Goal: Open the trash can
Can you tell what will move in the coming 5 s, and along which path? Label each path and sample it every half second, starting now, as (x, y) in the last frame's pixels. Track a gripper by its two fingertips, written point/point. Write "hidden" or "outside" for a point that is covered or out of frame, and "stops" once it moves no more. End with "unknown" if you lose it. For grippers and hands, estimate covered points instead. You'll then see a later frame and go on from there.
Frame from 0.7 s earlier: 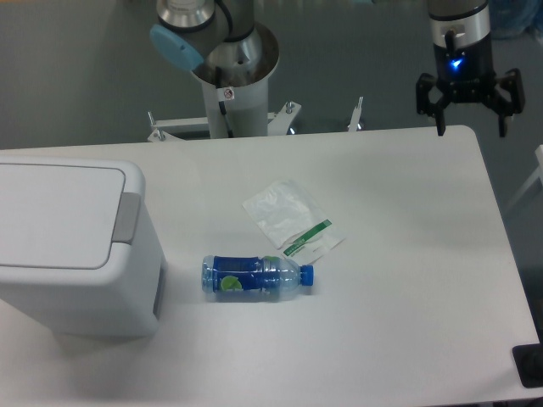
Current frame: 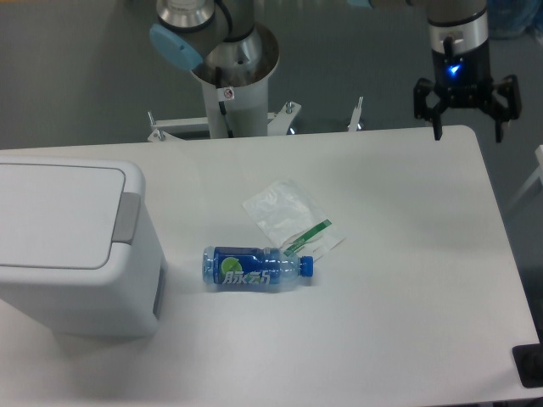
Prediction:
gripper: (502, 136)/(444, 135) (477, 166)/(417, 168) (420, 198)/(358, 212) (351, 219)/(288, 230) (266, 230)/(200, 234) (216, 219)/(150, 217) (198, 220)/(132, 216) (197, 222)/(131, 218) stops

